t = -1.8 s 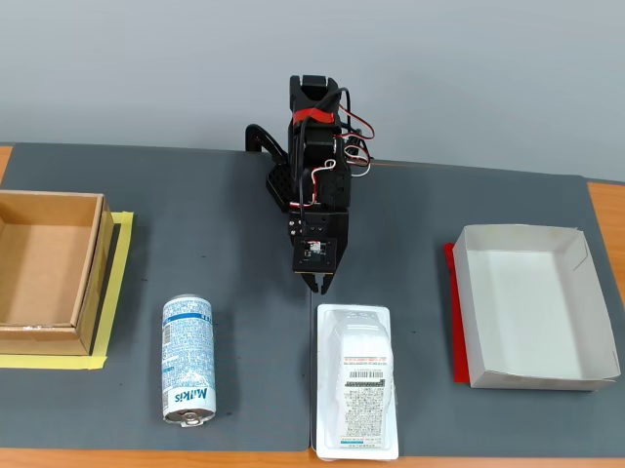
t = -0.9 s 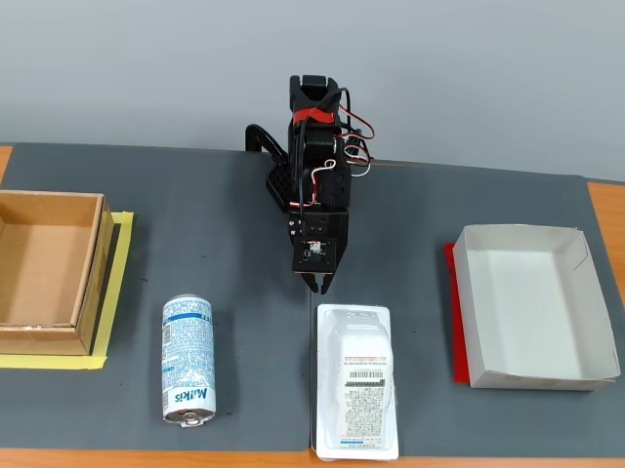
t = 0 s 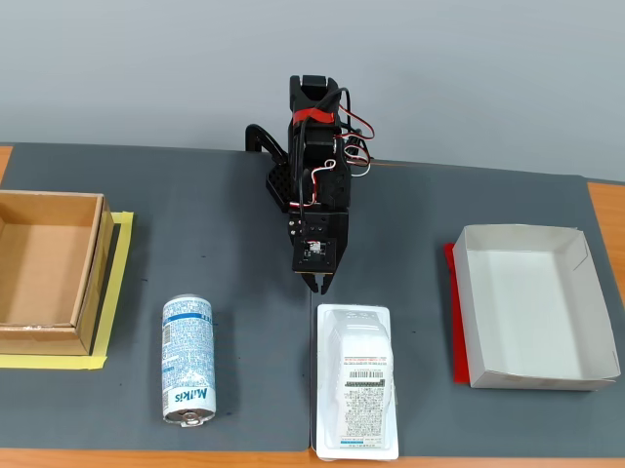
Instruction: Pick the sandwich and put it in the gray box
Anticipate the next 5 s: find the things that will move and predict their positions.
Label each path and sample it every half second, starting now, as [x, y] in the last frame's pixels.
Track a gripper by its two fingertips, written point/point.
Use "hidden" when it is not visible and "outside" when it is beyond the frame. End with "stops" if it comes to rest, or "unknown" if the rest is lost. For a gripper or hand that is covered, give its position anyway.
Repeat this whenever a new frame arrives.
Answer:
gripper: [319, 295]/[319, 295] [319, 295]/[319, 295] [319, 295]/[319, 295] [319, 294]/[319, 294] [327, 285]/[327, 285] [341, 287]/[341, 287] [351, 313]/[351, 313] [374, 325]/[374, 325] [375, 329]/[375, 329] [374, 330]/[326, 337] [387, 331]/[337, 343]

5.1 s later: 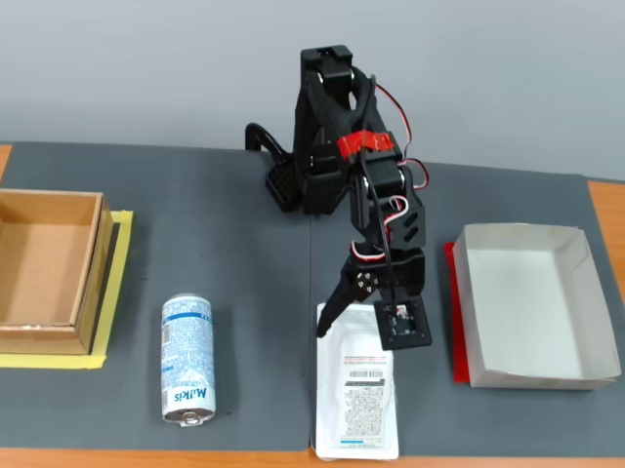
sandwich in white packaging: [356, 381] [356, 381] [356, 381] [357, 382] [357, 382] [357, 383] [365, 383] [398, 377] [477, 335] [533, 303] [569, 291]
gripper: [391, 335]/[341, 347] [399, 355]/[349, 367] [392, 359]/[344, 371] [386, 360]/[339, 372] [386, 362]/[354, 369] [382, 363]/[371, 365] [377, 363]/[366, 365] [401, 348]/[390, 351] [479, 294]/[470, 300] [538, 256]/[531, 263] [577, 257]/[572, 265]

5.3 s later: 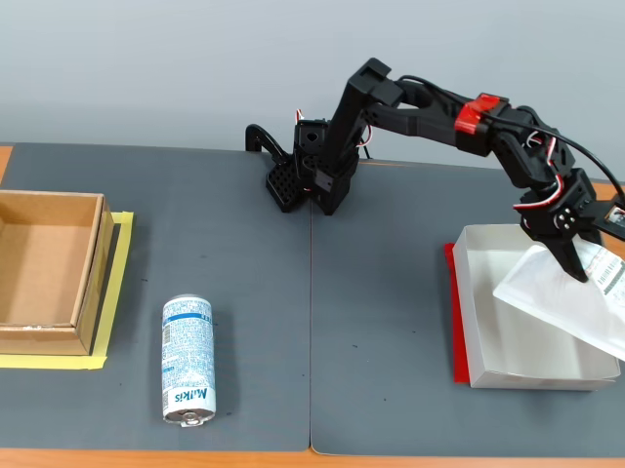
sandwich in white packaging: [582, 296] [574, 304] [566, 311] [557, 316] [545, 315] stops
gripper: [595, 265]/[590, 273] [595, 278]/[590, 286] [595, 278]/[590, 286] [586, 278]/[571, 305] [586, 278]/[571, 305] [582, 282]/[582, 282] [550, 293]/[550, 293] [428, 307]/[428, 307] [349, 288]/[349, 288] [334, 279]/[334, 279] [325, 284]/[325, 284]

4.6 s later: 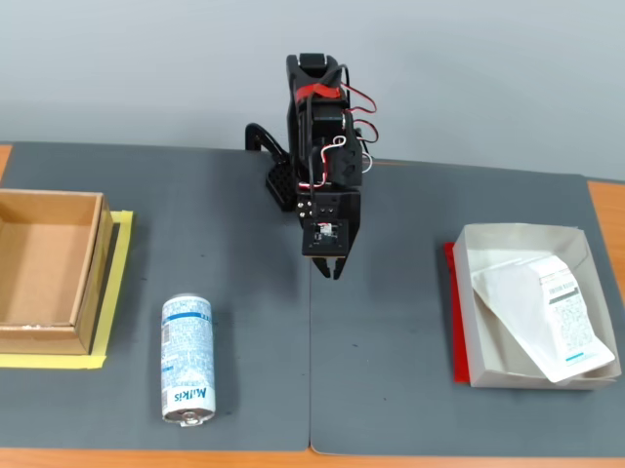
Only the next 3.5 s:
gripper: [333, 280]/[333, 280] [321, 286]/[320, 286] [320, 288]/[320, 288] stops

